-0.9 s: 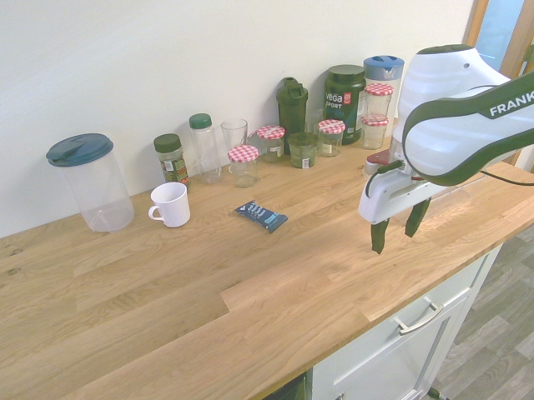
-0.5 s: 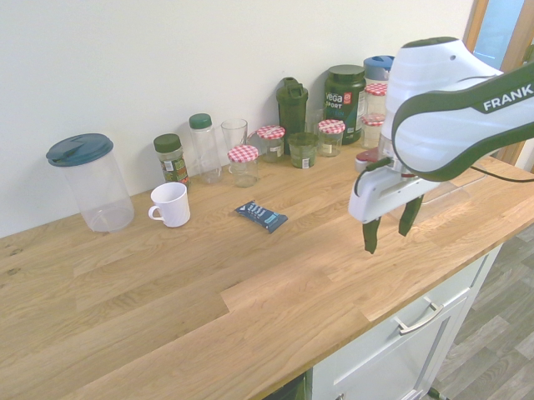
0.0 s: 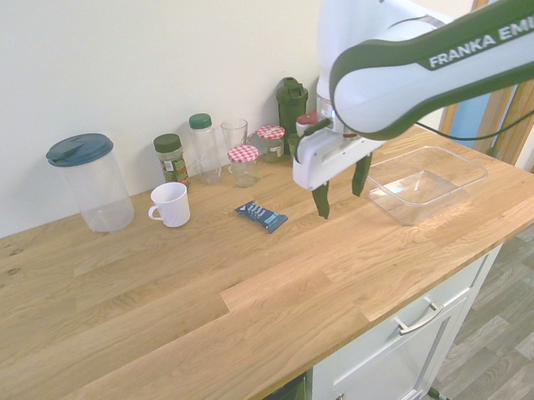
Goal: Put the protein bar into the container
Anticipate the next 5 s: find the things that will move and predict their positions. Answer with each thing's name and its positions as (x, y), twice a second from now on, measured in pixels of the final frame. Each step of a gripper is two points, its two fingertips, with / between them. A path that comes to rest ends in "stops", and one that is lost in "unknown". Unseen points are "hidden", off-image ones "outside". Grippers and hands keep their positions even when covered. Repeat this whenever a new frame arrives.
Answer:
blue protein bar: (261, 216) (261, 216) (261, 216) (261, 216) (261, 216) (261, 216) (261, 216) (261, 216) (264, 215) (267, 211) (285, 169)
robot gripper: (325, 217)/(356, 196) (286, 215)/(315, 191) (272, 217)/(300, 195) (257, 222)/(283, 201) (251, 226)/(277, 206) (246, 226)/(272, 207) (246, 226)/(271, 208) (246, 226)/(270, 208) (254, 220)/(268, 208) (259, 215)/(268, 206) (276, 172)/(285, 162)

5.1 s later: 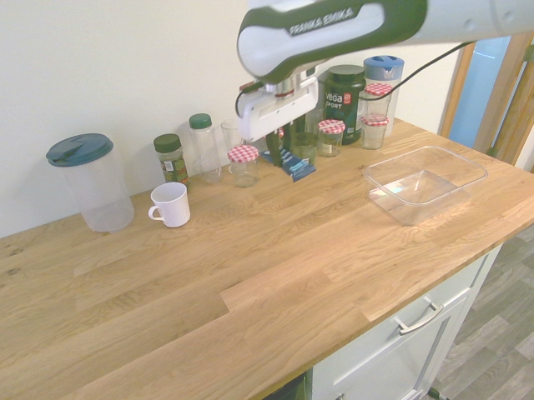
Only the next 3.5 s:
blue protein bar: (288, 162) (360, 149) (410, 161) (414, 162) (411, 167) (410, 171) (409, 175) (408, 177)
robot gripper: (279, 166)/(287, 156) (348, 152)/(360, 143) (399, 162)/(411, 154) (404, 163)/(415, 155) (402, 168)/(412, 161) (400, 172)/(411, 166) (400, 176)/(411, 169) (400, 177)/(410, 171)

